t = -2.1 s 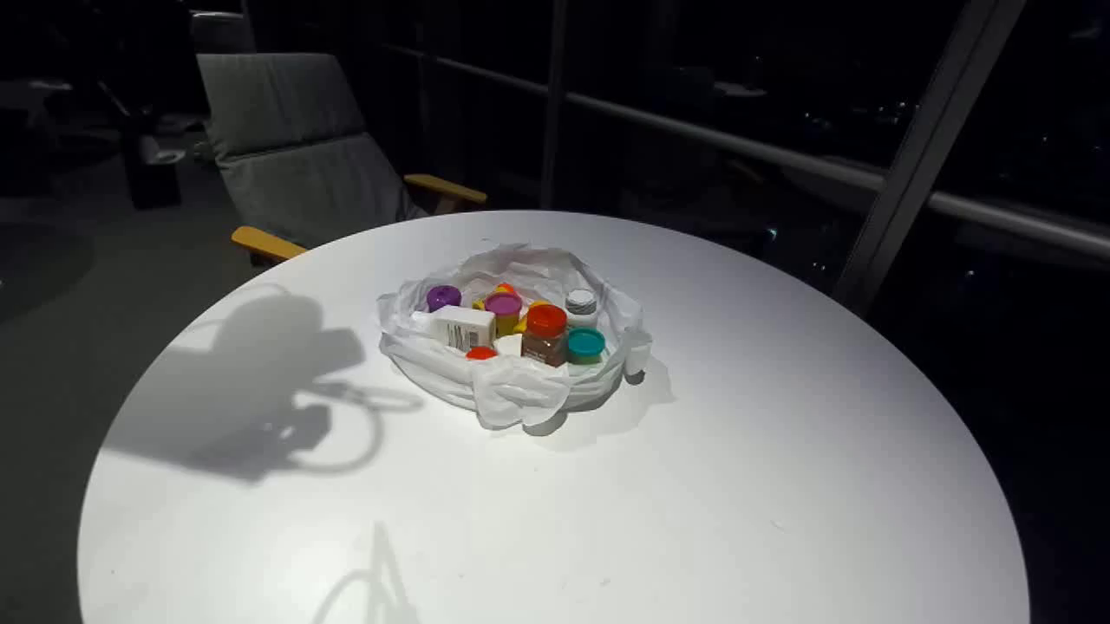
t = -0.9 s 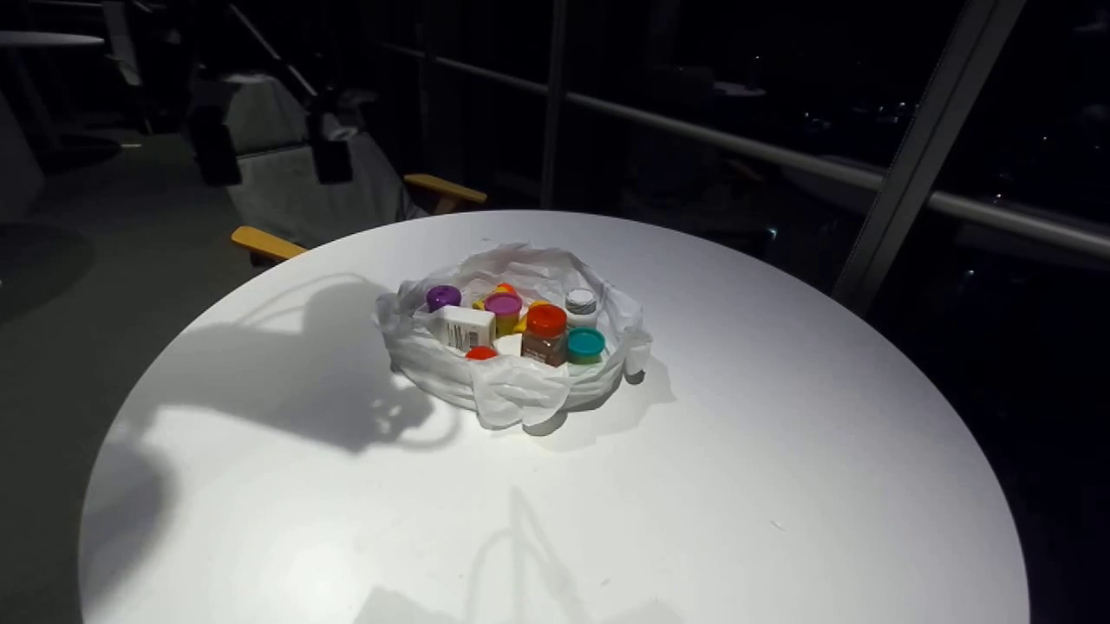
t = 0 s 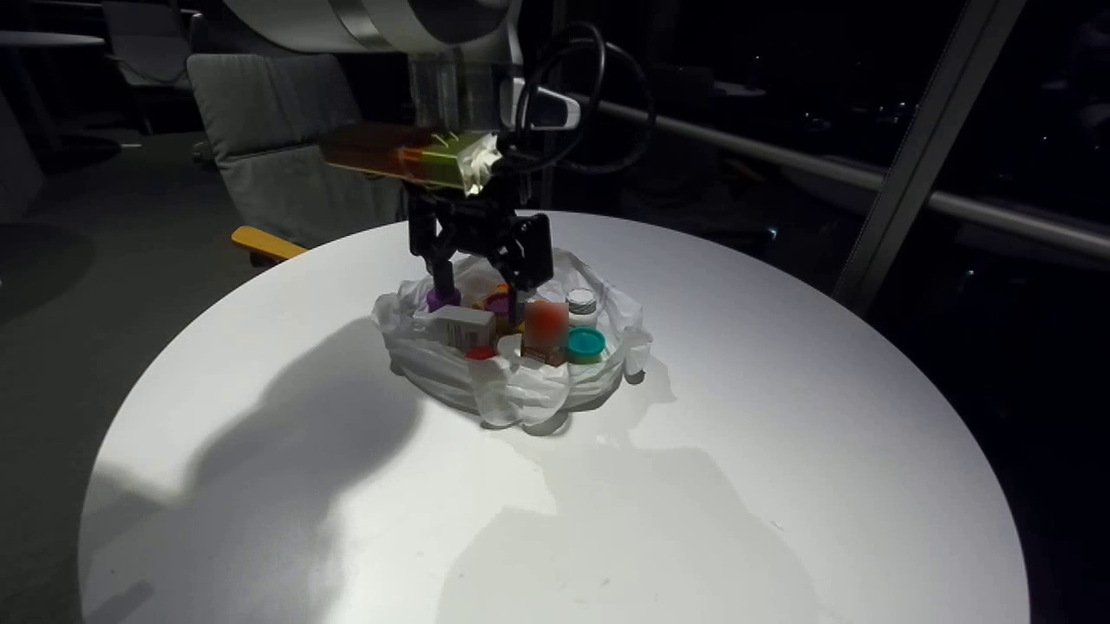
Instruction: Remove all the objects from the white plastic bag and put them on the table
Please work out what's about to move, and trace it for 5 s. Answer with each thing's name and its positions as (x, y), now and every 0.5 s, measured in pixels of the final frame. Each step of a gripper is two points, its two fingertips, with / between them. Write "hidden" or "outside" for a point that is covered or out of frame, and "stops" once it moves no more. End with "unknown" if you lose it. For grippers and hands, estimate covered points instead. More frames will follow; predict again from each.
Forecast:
spice jar with red lid: (545, 341) (545, 341) (545, 341) (540, 328) (524, 288) (500, 338) (509, 436) (528, 485) stops
gripper: (517, 320)/(449, 299) (552, 332)/(489, 312) (576, 333)/(524, 316) (568, 331)/(537, 320) (553, 268)/(521, 259) (518, 281)/(492, 268) (532, 424)/(513, 390) (545, 476)/(531, 436) (592, 419)/(557, 364) (539, 301)/(501, 272) (588, 325)/(545, 294)

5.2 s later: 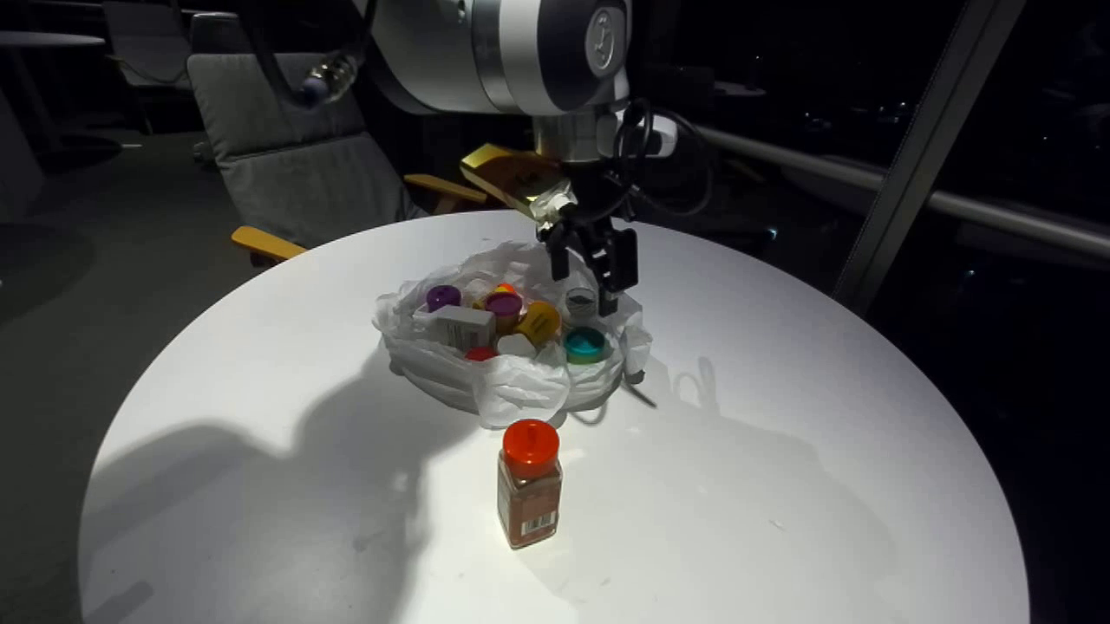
white pill bottle: (581, 319) (581, 319) (580, 319) (574, 317) (552, 300) (488, 259) (392, 350) (395, 386) (397, 413) stops
gripper: (608, 313)/(562, 281) (608, 298)/(563, 267) (603, 312)/(564, 286) (581, 314)/(561, 300) (563, 280)/(541, 268) (487, 235)/(468, 225) (385, 333)/(373, 315) (386, 401)/(374, 375) (445, 366)/(417, 320) (542, 352)/(511, 311) (576, 353)/(553, 312)

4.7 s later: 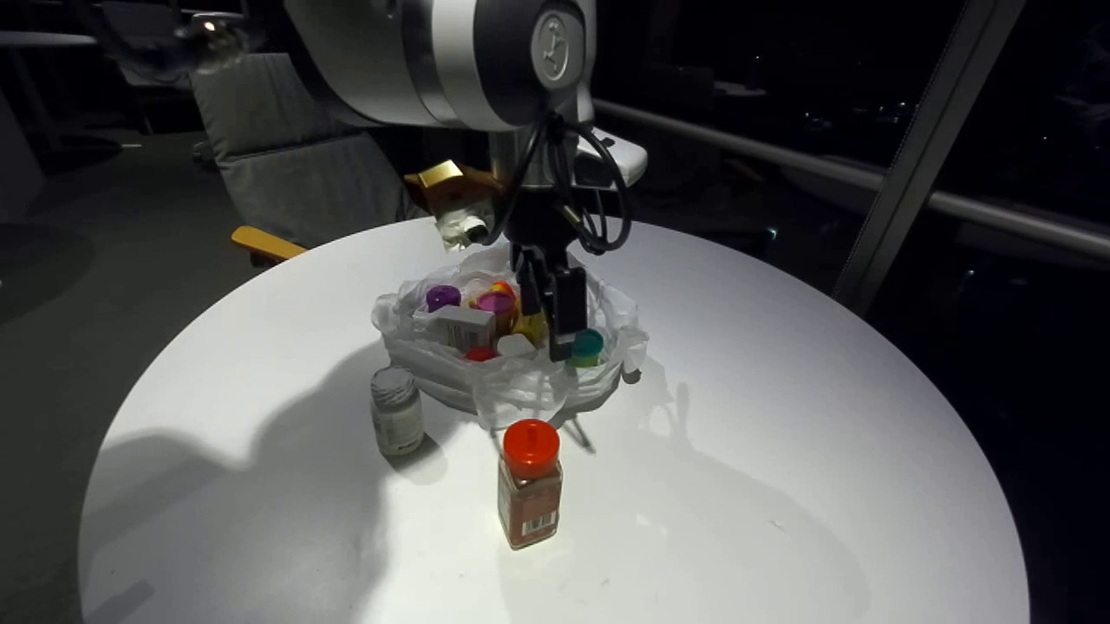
green tub with teal lid: (583, 352) (583, 352) (583, 352) (583, 349) (557, 317) (453, 267) (342, 324) (340, 353) (340, 366) stops
gripper: (561, 358)/(532, 317) (576, 348)/(555, 308) (582, 362)/(560, 323) (591, 360)/(578, 338) (583, 317)/(570, 297) (450, 252)/(438, 238) (350, 325)/(336, 310) (351, 369)/(332, 345) (414, 286)/(390, 261) (476, 296)/(451, 270) (518, 297)/(488, 273)

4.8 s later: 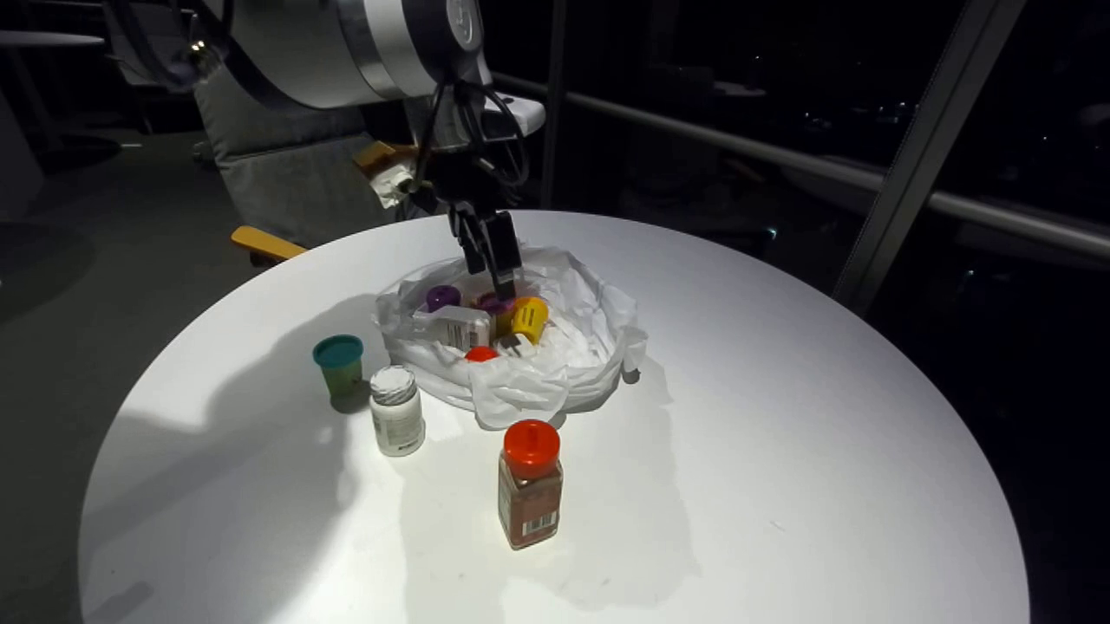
yellow tub with pink lid: (496, 314) (496, 314) (496, 314) (496, 314) (496, 314) (496, 282) (414, 217) (362, 262) (316, 325) (272, 383) (272, 383)
gripper: (507, 298)/(479, 273) (523, 306)/(492, 281) (519, 312)/(487, 286) (508, 317)/(474, 292) (503, 323)/(483, 308) (503, 284)/(482, 272) (427, 209)/(409, 201) (271, 247)/(258, 237) (257, 367)/(245, 352) (280, 371)/(261, 348) (378, 299)/(351, 275)

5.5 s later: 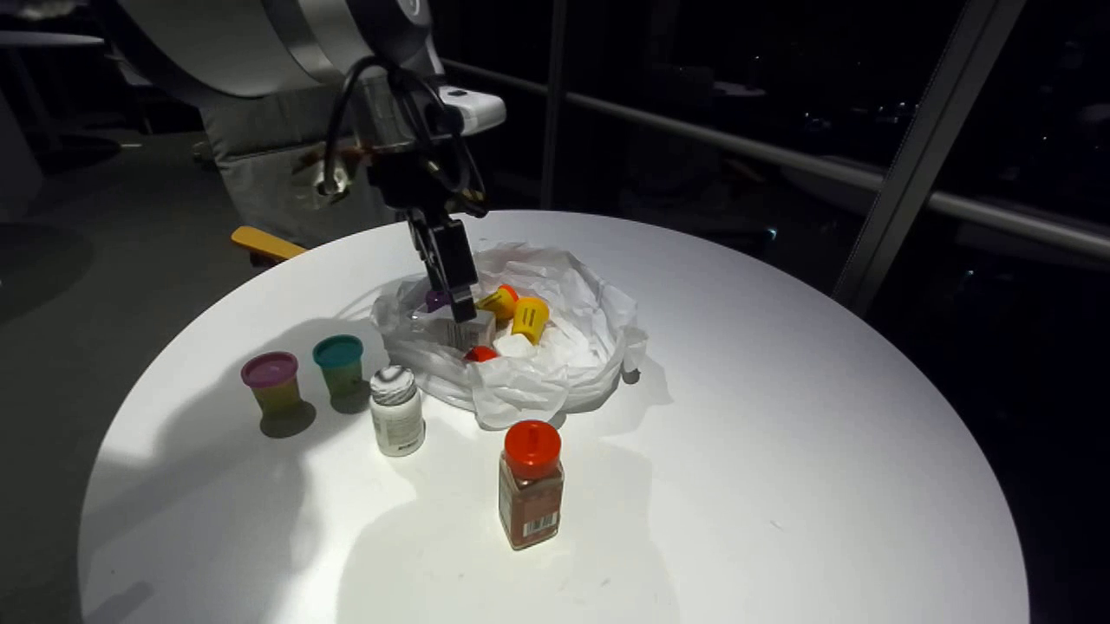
flat white bottle with barcode: (456, 328) (456, 328) (457, 324) (457, 321) (458, 305) (450, 223) (319, 247) (159, 351) (175, 435) (246, 448) (264, 441)
gripper: (466, 317)/(443, 289) (493, 330)/(483, 296) (484, 332)/(481, 297) (483, 331)/(483, 312) (486, 308)/(487, 294) (490, 207)/(490, 195) (361, 211)/(364, 198) (188, 332)/(193, 316) (225, 415)/(222, 399) (299, 408)/(290, 395) (344, 298)/(323, 275)

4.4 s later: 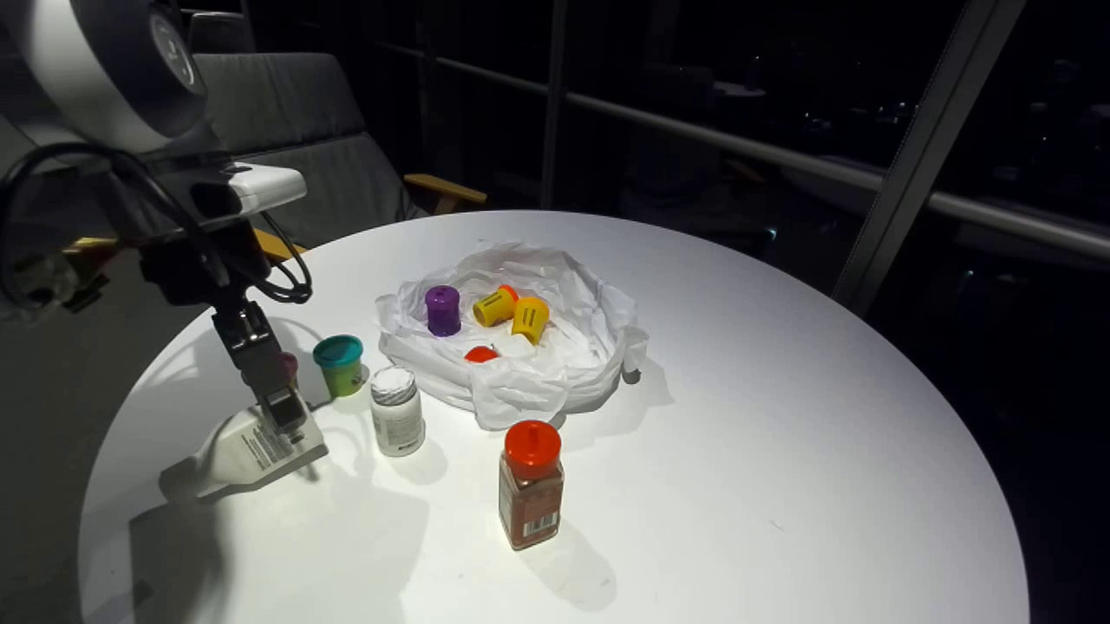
flat white bottle with barcode: (243, 449) (261, 442) (279, 436) stops
yellow tub with yellow lid: (529, 319) (529, 319) (529, 319) (529, 319) (529, 319) (529, 319) (529, 319) (529, 319) (530, 319) (532, 321) (481, 318)
gripper: (289, 417)/(282, 404) (330, 326)/(311, 304) (439, 239)/(406, 220) (493, 261)/(438, 250) (494, 229)/(429, 225) (498, 235)/(433, 233) (509, 296)/(443, 296) (540, 319)/(477, 321) (549, 319)/(497, 323) (550, 327)/(523, 329) (545, 308)/(518, 310)

